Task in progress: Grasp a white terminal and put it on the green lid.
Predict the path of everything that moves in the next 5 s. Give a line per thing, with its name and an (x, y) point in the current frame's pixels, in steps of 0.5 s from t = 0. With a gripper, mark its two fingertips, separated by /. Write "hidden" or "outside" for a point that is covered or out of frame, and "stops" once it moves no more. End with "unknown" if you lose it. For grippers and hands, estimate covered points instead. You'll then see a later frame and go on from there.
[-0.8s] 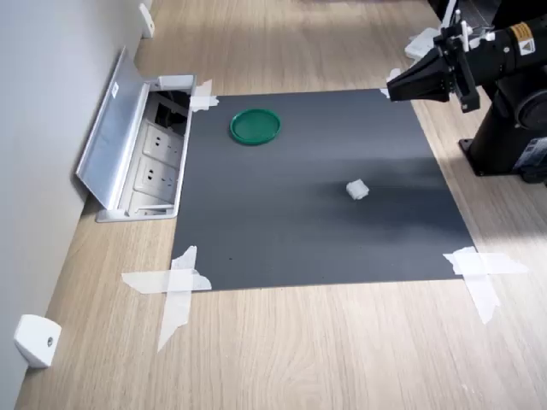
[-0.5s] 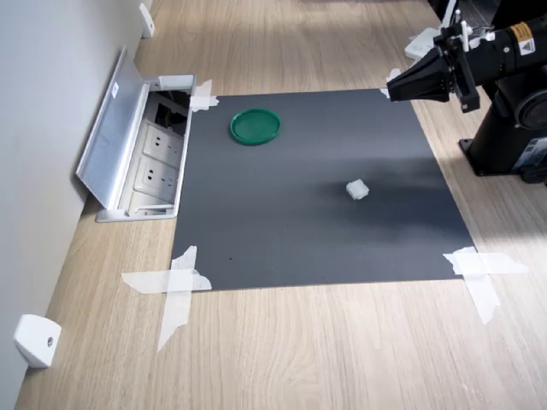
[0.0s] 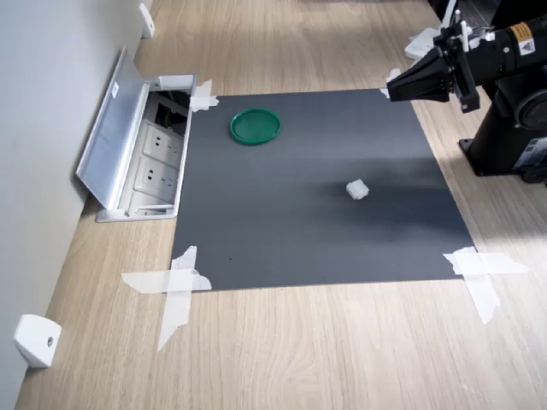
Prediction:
white terminal block: (357, 190) (357, 190) (357, 190) (357, 190) (357, 190) (357, 190) (357, 190) (357, 190) (357, 190) (352, 184) (314, 132)
black robot gripper: (388, 87)/(391, 97) (372, 92)/(377, 100) (362, 101)/(370, 108) (368, 121)/(382, 131) (356, 124)/(380, 144) (345, 138)/(371, 162) (343, 159)/(368, 183) (345, 175)/(368, 198) (344, 182)/(366, 203) (341, 179)/(359, 196) (305, 130)/(322, 145)

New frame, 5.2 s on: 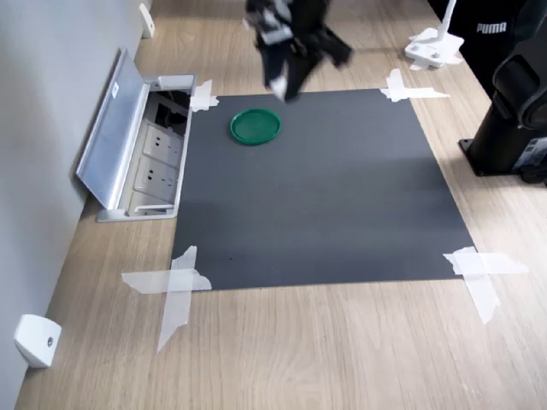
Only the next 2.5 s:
white terminal block: (281, 87) (266, 85) (261, 110) (259, 123) stops
black robot gripper: (272, 85)/(289, 100) (258, 83)/(272, 95) (254, 108)/(267, 119) (245, 105)/(262, 121) (242, 43)/(259, 57) (255, 0)/(270, 3)

